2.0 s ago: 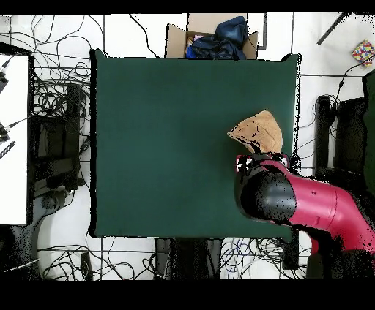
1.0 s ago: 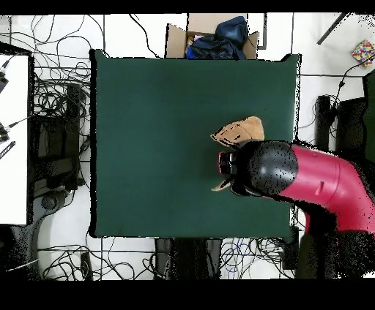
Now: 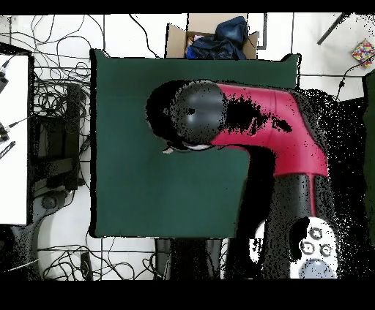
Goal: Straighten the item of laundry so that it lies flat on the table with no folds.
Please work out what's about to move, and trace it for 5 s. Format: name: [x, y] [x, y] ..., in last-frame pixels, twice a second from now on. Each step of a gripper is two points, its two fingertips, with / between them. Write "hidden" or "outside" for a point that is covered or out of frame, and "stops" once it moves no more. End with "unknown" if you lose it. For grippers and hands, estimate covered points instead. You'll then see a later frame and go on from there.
tan towel: [192, 132] [180, 128] hidden [162, 142] [150, 144] [140, 146] [131, 147] [126, 148] [111, 149] [97, 150] [110, 151]
robot gripper: [177, 134]/[180, 132] [161, 131]/[165, 129] [146, 144]/[149, 143] [130, 157]/[133, 157] [115, 162]/[119, 163] [101, 163]/[104, 165] [89, 164]/[92, 166] [79, 165]/[82, 167] [59, 166]/[63, 169] [50, 168]/[53, 171] [71, 170]/[75, 172]

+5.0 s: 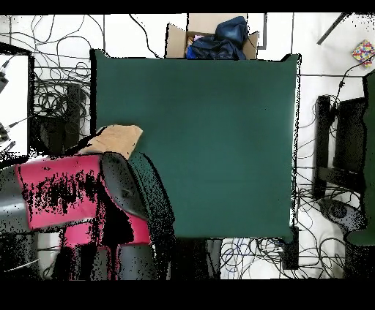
tan towel: [110, 151] [156, 160] [158, 160] [138, 154] [124, 148] [119, 143] [120, 142] [125, 137] [141, 144] [159, 153] [177, 156]
robot gripper: [71, 170]/[75, 172] [124, 171]/[128, 173] [128, 172]/[131, 174] [101, 169]/[104, 171] [83, 164]/[87, 166] [78, 158]/[82, 160] [83, 154]/[87, 156] [98, 154]/[102, 156] [125, 160]/[129, 162] [150, 168]/[154, 170] [173, 174]/[177, 175]

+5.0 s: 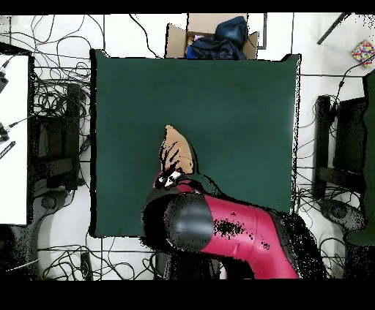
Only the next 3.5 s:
tan towel: [177, 156] [197, 157] [208, 160] [214, 164] [219, 166] [223, 168] [226, 170] [227, 170]
robot gripper: [173, 174]/[177, 175] [199, 175]/[203, 175] [215, 178]/[219, 177] [226, 181]/[230, 179] [238, 186]/[242, 184] [245, 196]/[249, 193] [251, 202]/[255, 199] [252, 204]/[256, 201]

